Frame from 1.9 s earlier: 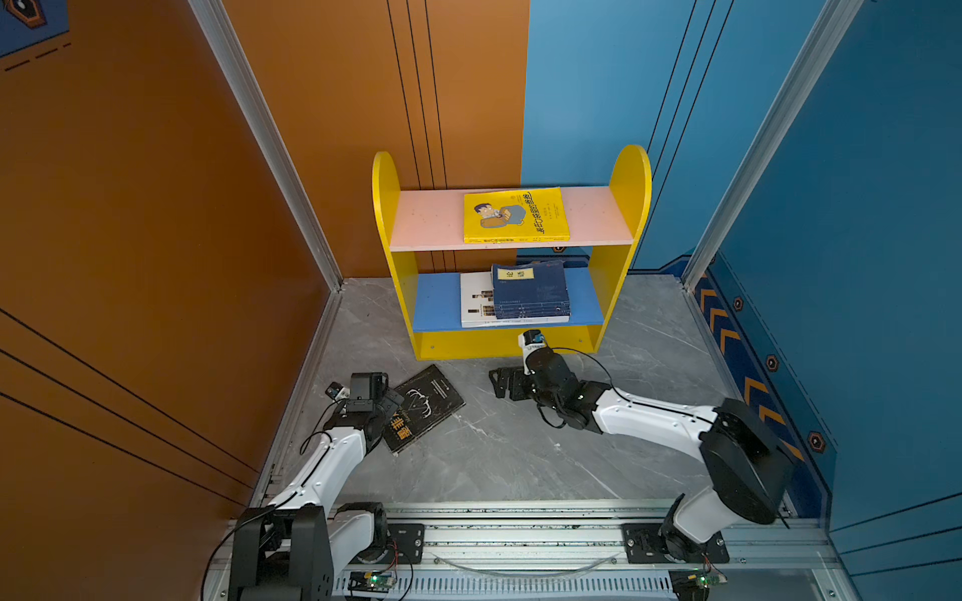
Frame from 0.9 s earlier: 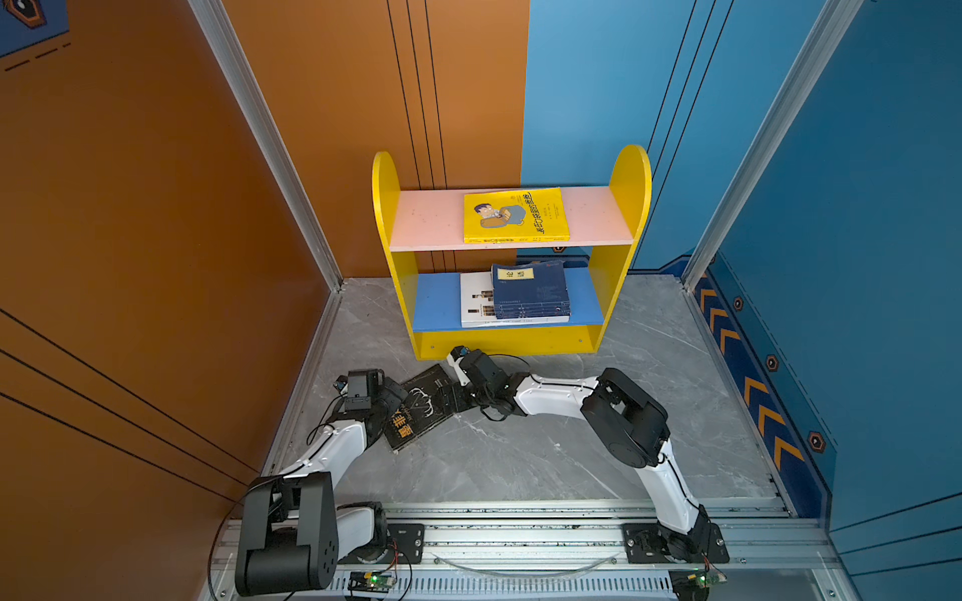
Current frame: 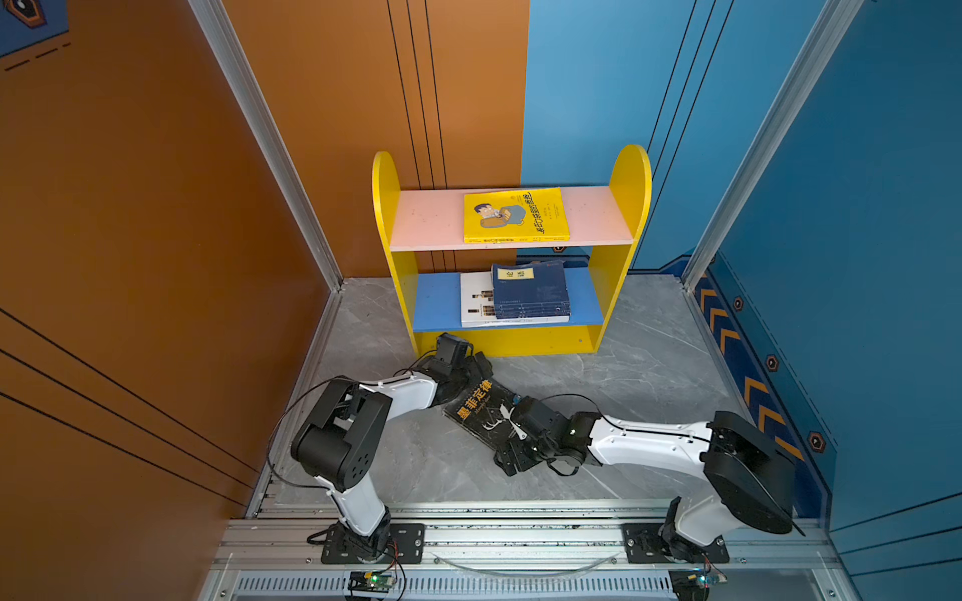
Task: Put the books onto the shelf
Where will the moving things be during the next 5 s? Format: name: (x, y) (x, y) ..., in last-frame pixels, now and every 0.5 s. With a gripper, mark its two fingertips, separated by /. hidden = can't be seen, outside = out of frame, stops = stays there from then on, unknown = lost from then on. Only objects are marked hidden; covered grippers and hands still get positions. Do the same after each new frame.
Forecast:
black book with yellow title: (489, 413) (507, 412) (513, 410) (513, 410) (511, 411) (493, 415) (494, 411) (499, 407) (502, 403) (499, 403) (490, 404)
robot's left gripper: (464, 381)/(491, 366) (467, 367)/(496, 355) (457, 414)/(482, 395) (465, 422)/(486, 400) (472, 410)/(490, 388) (462, 404)/(481, 385) (462, 412)/(483, 396) (473, 404)/(487, 389) (478, 399)/(487, 384) (492, 407)/(498, 397) (485, 409)/(488, 407)
robot's right gripper: (496, 461)/(524, 447) (504, 423)/(536, 412) (504, 390)/(535, 384) (506, 387)/(533, 383) (507, 393)/(527, 390) (500, 414)/(521, 410) (501, 407)/(517, 405) (509, 397)/(523, 396) (512, 394)/(527, 393) (505, 396)/(518, 396) (497, 400)/(516, 399)

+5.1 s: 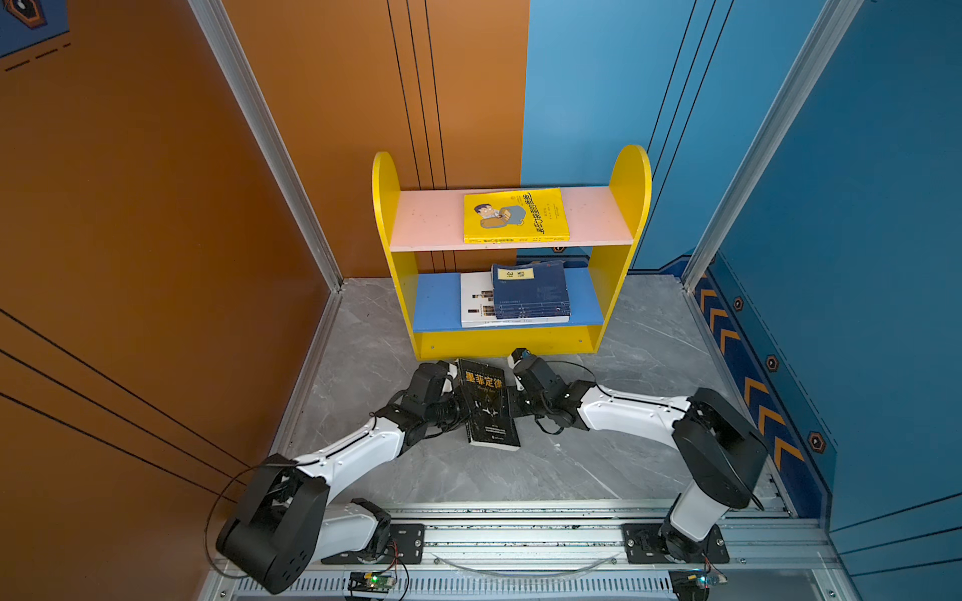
black book with yellow title: (489, 404) (471, 386) (483, 302) (496, 208) (514, 184) (522, 186) (532, 198) (552, 221) (552, 227) (546, 230) (541, 225)
robot's left gripper: (482, 406)/(486, 404) (464, 389)/(468, 389) (474, 314)/(477, 315) (494, 211)/(496, 210) (512, 197)/(513, 196) (521, 203)/(522, 200) (515, 206)/(519, 199) (452, 222)/(460, 211) (472, 249)/(481, 238) (485, 245)/(490, 238) (488, 239)/(489, 236)
robot's right gripper: (492, 401)/(515, 398) (503, 359)/(534, 345) (593, 304)/(621, 297) (563, 275)/(574, 274) (530, 248)/(534, 249) (529, 243)/(531, 245) (541, 240)/(541, 242) (571, 252)/(571, 255) (575, 264)/(574, 266) stops

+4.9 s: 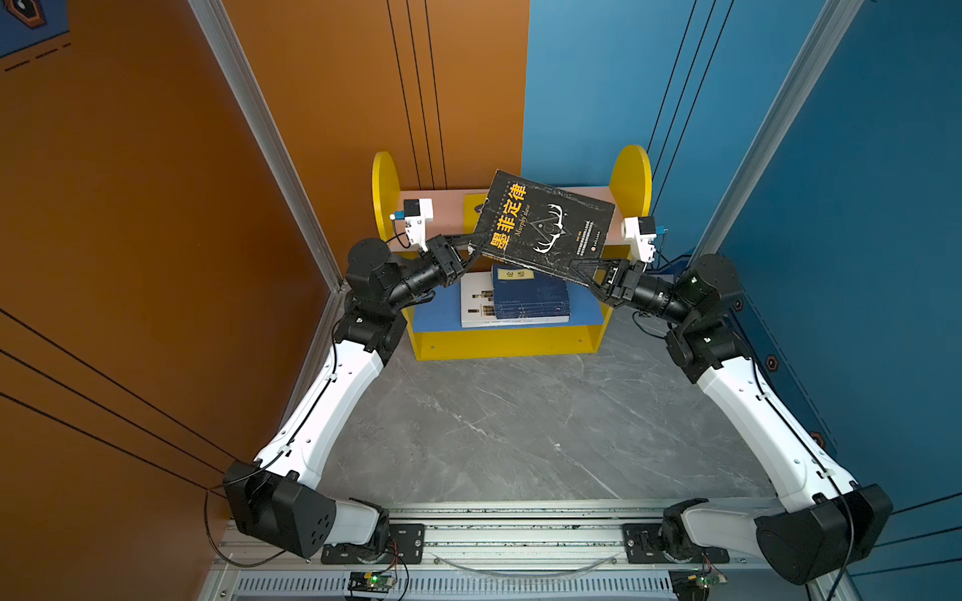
black book with yellow title: (543, 227) (533, 217) (523, 208) (513, 198) (513, 200) stops
robot's left gripper: (488, 240)/(489, 237) (479, 226)/(480, 224) (470, 208)/(472, 205) (474, 214)/(476, 210) (477, 213)/(479, 209) (478, 219)/(479, 215) (474, 219)/(475, 215) (475, 219)/(476, 215) (476, 220)/(478, 216) (475, 223)/(478, 214) (448, 225)/(457, 206)
robot's right gripper: (571, 265)/(570, 266) (581, 225)/(589, 234) (566, 203)/(587, 211) (558, 199)/(579, 206) (552, 205)/(575, 211) (551, 205)/(576, 211) (552, 205)/(576, 211) (553, 207)/(577, 213) (553, 208)/(577, 214) (557, 212)/(580, 216) (560, 212)/(583, 217)

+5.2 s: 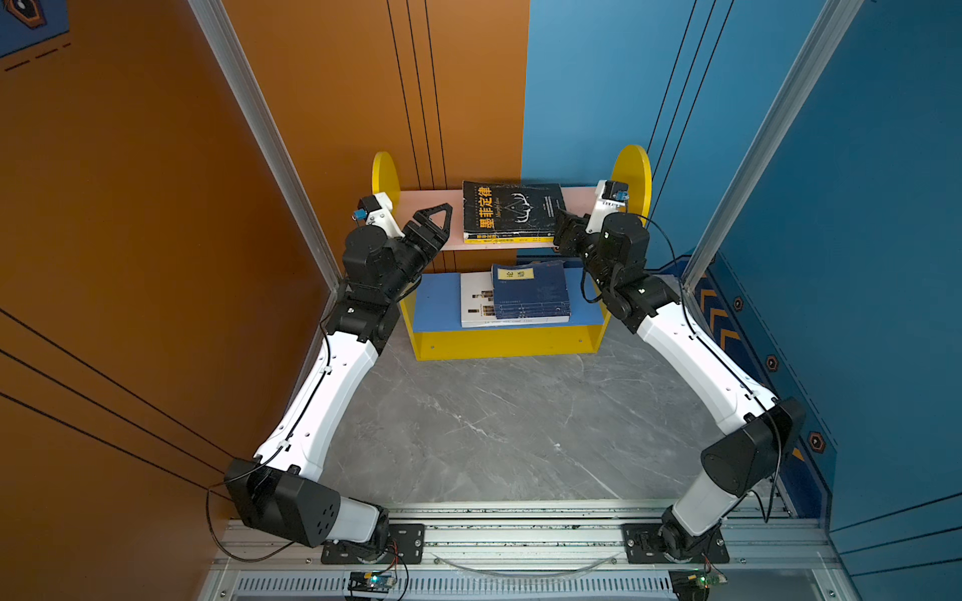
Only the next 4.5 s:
robot's left gripper: (438, 225)/(450, 207) (422, 245)/(452, 235) (382, 289)/(422, 286) (358, 360)/(401, 353) (347, 397)/(387, 385) (361, 380)/(398, 372) (366, 360)/(403, 354) stops
robot's right gripper: (558, 212)/(584, 217) (541, 216)/(581, 214) (570, 259)/(613, 251) (622, 340)/(669, 343) (645, 364)/(690, 379) (650, 364)/(694, 381) (655, 367)/(698, 384) (635, 358)/(674, 366) (631, 363)/(669, 369) (627, 360)/(664, 366)

